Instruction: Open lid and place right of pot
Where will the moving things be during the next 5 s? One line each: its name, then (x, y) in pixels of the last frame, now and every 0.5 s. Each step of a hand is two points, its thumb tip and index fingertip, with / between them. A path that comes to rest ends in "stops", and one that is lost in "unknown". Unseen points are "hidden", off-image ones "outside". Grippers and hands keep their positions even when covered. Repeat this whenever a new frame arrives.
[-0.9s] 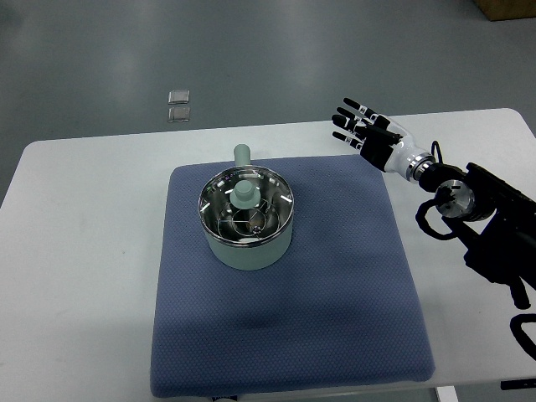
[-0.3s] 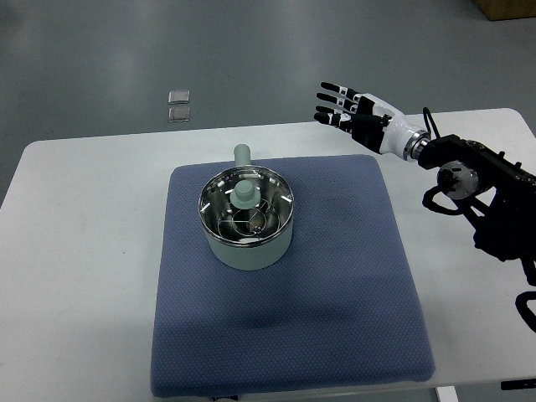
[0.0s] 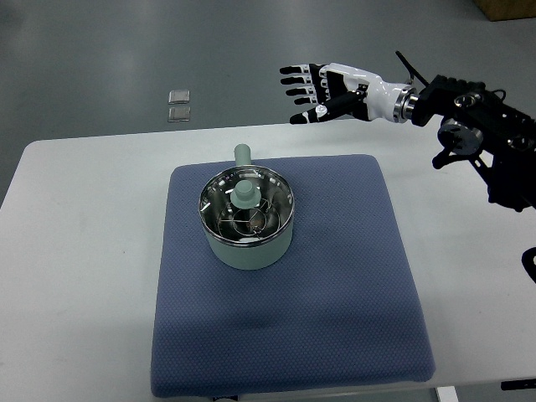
five-fingered robot hand: (291, 121)/(281, 70) (275, 164)/(235, 122) (261, 199)/(199, 163) (270, 199)/(209, 167) (267, 199)/(213, 173) (260, 199)/(221, 182) (255, 199)/(226, 189) (252, 198)/(228, 193) stops

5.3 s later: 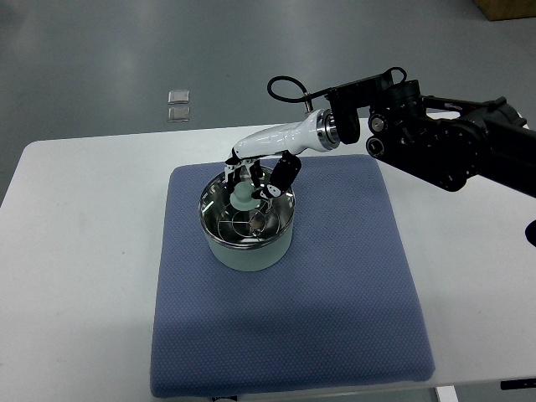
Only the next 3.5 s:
glass lid with green knob: (247, 206) (250, 199) (276, 178) (323, 170) (340, 200) (332, 222) (331, 227) (331, 227)
five-fingered robot hand: (253, 196)/(230, 192) (258, 187)/(235, 184) (284, 165)/(262, 159) (334, 157)/(312, 149) (350, 184)/(324, 166) (341, 200)/(306, 156) (338, 167)/(316, 132) (336, 123)/(334, 103)

